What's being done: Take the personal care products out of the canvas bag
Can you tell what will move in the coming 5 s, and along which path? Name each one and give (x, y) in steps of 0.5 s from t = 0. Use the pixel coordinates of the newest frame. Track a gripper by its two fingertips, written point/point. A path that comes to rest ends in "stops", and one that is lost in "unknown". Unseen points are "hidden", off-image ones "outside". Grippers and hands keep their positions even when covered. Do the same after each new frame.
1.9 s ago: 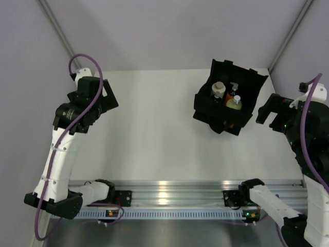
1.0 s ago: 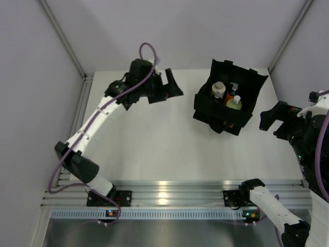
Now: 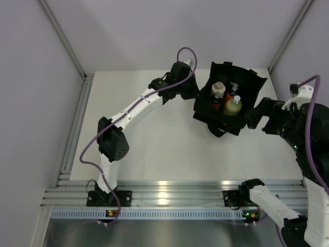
robot's left gripper: (203, 96)/(203, 96) (205, 106)/(205, 106) (201, 102)/(201, 102) (201, 101)/(201, 101) stops
robot's right gripper: (246, 112)/(268, 115) (226, 100)/(241, 101) (215, 93)/(226, 91) (212, 90)/(221, 88) (210, 94)/(218, 93) (209, 94)/(219, 93) (211, 94)/(220, 93) (212, 95)/(219, 94) (213, 95)/(217, 94) (215, 96)/(219, 95) (217, 93)/(221, 93)

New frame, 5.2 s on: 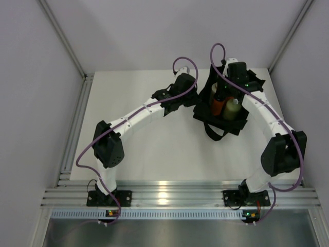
orange pump bottle: (218, 103) (222, 97) (226, 92) (224, 97) (208, 115) (191, 133) (178, 149) (176, 156) stops
robot's right gripper: (217, 92)/(221, 91) (221, 85)/(225, 85) (228, 76)/(233, 76) (225, 77)/(230, 76) (203, 100)/(206, 97) (188, 120)/(192, 117) (173, 141)/(175, 137) (172, 148)/(174, 144) (168, 147)/(175, 138) (209, 93)/(223, 91) (215, 88)/(228, 90)

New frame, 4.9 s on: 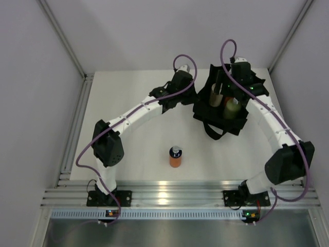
cream bottle: (217, 94) (217, 94) (217, 94) (217, 94) (216, 95) (216, 95) (218, 97) (222, 91) (225, 87) (225, 84) (221, 94)
robot's right gripper: (216, 89)/(229, 91) (214, 84)/(226, 86) (213, 86)/(225, 88) (213, 85)/(224, 86) (214, 84)/(221, 85) (215, 85)/(221, 85) (217, 86)/(223, 87) (223, 78)/(230, 79) (226, 73)/(233, 74) (227, 65)/(235, 64) (220, 78)/(228, 75)

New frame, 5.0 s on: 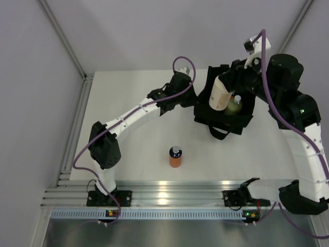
cream bottle: (222, 92) (210, 121) (199, 144) (191, 153) stops
robot's right gripper: (221, 76)/(228, 73) (207, 111)/(213, 106) (195, 136)/(200, 131) (188, 145)/(192, 140) (184, 131)/(196, 123) (212, 85)/(230, 87) (227, 89)/(244, 90) (226, 97)/(243, 96) (225, 94)/(240, 93) (225, 88)/(240, 87) (226, 82)/(240, 81)

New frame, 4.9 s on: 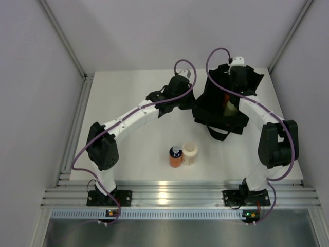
orange pump bottle: (228, 96) (229, 96) (229, 96) (231, 96) (232, 95) (231, 91) (230, 87) (232, 86) (237, 92) (228, 115) (212, 138)
robot's right gripper: (226, 82)/(240, 81) (228, 83)/(242, 81) (228, 86)/(236, 84) (231, 85)/(233, 85) (235, 81)/(237, 81) (231, 75)/(233, 75) (232, 65)/(234, 65) (232, 62)/(235, 62) (237, 67)/(240, 66) (226, 91)/(228, 90) (207, 123)/(208, 121)

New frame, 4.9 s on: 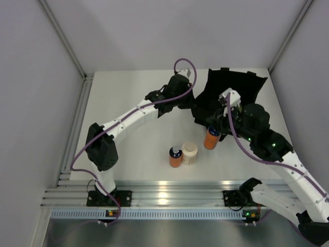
orange pump bottle: (213, 136) (205, 152) (203, 155) stops
robot's right gripper: (208, 119)/(210, 117) (199, 138)/(200, 137) (193, 142)/(196, 139) (194, 132)/(204, 124) (221, 96)/(236, 98) (228, 98)/(244, 101) (229, 92)/(244, 95) (226, 100)/(240, 102) (228, 102)/(242, 101) (231, 103)/(243, 103) (233, 103)/(238, 103)

